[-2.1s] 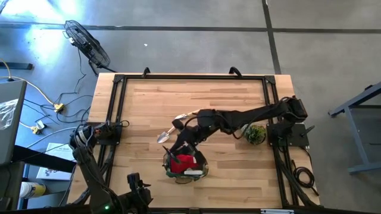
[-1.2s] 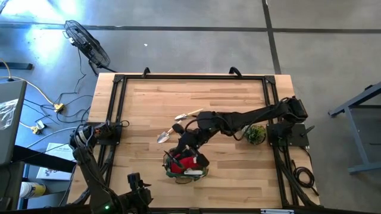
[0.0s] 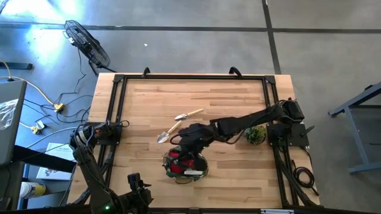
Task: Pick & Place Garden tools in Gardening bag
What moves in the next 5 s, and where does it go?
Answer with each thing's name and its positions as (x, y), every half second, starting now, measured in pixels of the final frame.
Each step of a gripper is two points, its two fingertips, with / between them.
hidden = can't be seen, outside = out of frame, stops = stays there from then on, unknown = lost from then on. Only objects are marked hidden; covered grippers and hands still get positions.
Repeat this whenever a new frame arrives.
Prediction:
green gardening bag with red contents: (186, 165) (186, 165) (186, 168) (187, 168) (188, 169) (189, 170) (190, 170) stops
thin dark garden tool: (176, 163) (179, 165) (180, 166) (181, 167) (182, 167) (184, 168) (186, 167) (188, 165) (188, 162) stops
robot's right gripper: (179, 161)/(178, 160) (186, 159)/(185, 158) (183, 166)/(182, 165) (181, 169)/(180, 167) (180, 170)/(180, 169) (187, 173)/(187, 172) (189, 174)/(188, 173) (194, 171)/(194, 169) (194, 167)/(194, 165) (198, 163)/(199, 162) (193, 166)/(194, 165)

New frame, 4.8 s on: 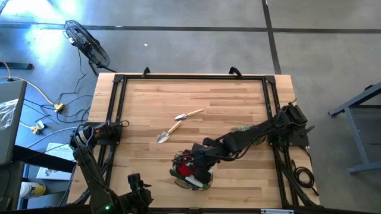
green gardening bag with red contents: (192, 170) (192, 170) (192, 170) (192, 170) (192, 170) (192, 170) (192, 170) (192, 165) (193, 161) (193, 157) (193, 157)
thin dark garden tool: (189, 161) (189, 162) (191, 161) (193, 161) (206, 165) (213, 159) (213, 140) (216, 146) (218, 153) (220, 159) (215, 168)
robot's left gripper: (152, 186)/(153, 198) (152, 186)/(154, 198) (152, 186)/(153, 199) (154, 187)/(156, 199) (158, 184)/(161, 197) (171, 186)/(174, 198) (179, 189)/(182, 202) (177, 181)/(180, 192) (171, 154)/(175, 164) (170, 151)/(174, 160) (167, 152)/(170, 162)
robot's right gripper: (196, 165)/(196, 164) (190, 165)/(190, 164) (192, 167)/(192, 165) (199, 159)/(199, 158) (214, 153)/(214, 152) (222, 144)/(222, 143) (228, 132)/(228, 130) (229, 134)/(229, 133) (230, 138)/(230, 137) (238, 149)/(238, 148) (239, 148)/(238, 147)

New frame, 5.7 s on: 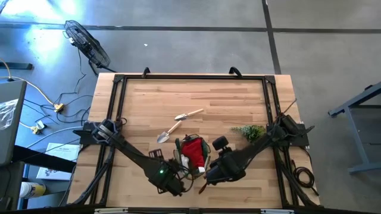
thin dark garden tool: (207, 180) (207, 179) (206, 178) (205, 177) (214, 165) (210, 160) (222, 174) (217, 177) (214, 171) (211, 165) (209, 163)
robot's left gripper: (159, 163)/(162, 174) (157, 167)/(160, 178) (158, 168)/(161, 179) (159, 167)/(162, 178) (161, 165)/(164, 176) (162, 166)/(165, 177) (161, 170)/(164, 181) (168, 162)/(171, 172) (168, 162)/(172, 172) (168, 162)/(172, 172) (167, 151)/(171, 161)
robot's right gripper: (228, 154)/(228, 153) (228, 154)/(228, 152) (231, 158)/(230, 157) (228, 154)/(228, 153) (233, 157)/(232, 155) (220, 154)/(220, 153) (227, 166)/(227, 165) (215, 167)/(215, 166) (210, 158)/(210, 156) (209, 153)/(209, 152) (207, 154)/(207, 153)

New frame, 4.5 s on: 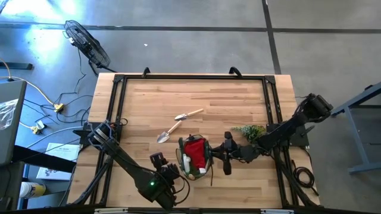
robot's left gripper: (168, 162)/(172, 172) (167, 151)/(171, 161) (167, 147)/(171, 155) stops
robot's right gripper: (209, 153)/(209, 152) (207, 154)/(207, 153) (206, 152)/(207, 151) (207, 144)/(207, 143) (208, 150)/(208, 149) (206, 147)/(207, 145) (206, 153)/(206, 150) (207, 155)/(207, 147) (208, 155)/(208, 149) (209, 155)/(210, 147) (211, 155)/(212, 145)

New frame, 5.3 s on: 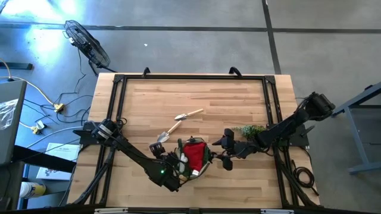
robot's left gripper: (163, 150)/(167, 159) (162, 150)/(166, 159) (156, 150)/(159, 159) (152, 147)/(155, 157) (167, 145)/(169, 156) (174, 135)/(176, 147) (181, 104)/(185, 115) (189, 77)/(193, 88) (191, 68)/(196, 78) (198, 87)/(200, 97) (196, 101)/(197, 109)
robot's right gripper: (211, 155)/(212, 145) (216, 155)/(216, 145) (221, 154)/(221, 144) (221, 156)/(221, 146) (223, 162)/(222, 152) (217, 150)/(214, 139) (217, 134)/(216, 122) (220, 125)/(221, 115) (221, 122)/(223, 113) (223, 124)/(225, 115) (223, 125)/(225, 116)

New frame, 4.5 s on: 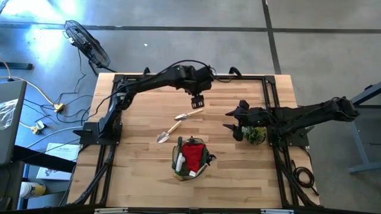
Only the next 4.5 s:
narrow trowel with wooden handle: (188, 115) (188, 115) (188, 115) (188, 115) (189, 113) (190, 110) (191, 107) (187, 115) (179, 144) (139, 168)
robot's left gripper: (198, 87)/(200, 97) (196, 101)/(197, 109) (197, 108)/(198, 117) (197, 109)/(198, 117) (196, 111)/(197, 118) (194, 114)/(195, 116) (199, 106)/(199, 109) (204, 104)/(204, 107) (191, 146)/(190, 149) (144, 167)/(143, 171)
robot's right gripper: (223, 124)/(225, 115) (223, 125)/(225, 116) (223, 127)/(225, 117) (224, 127)/(226, 118) (224, 129)/(226, 119) (224, 130)/(226, 121) (223, 132)/(224, 123) (222, 136)/(222, 127) (223, 145)/(221, 136) (220, 156)/(218, 147)

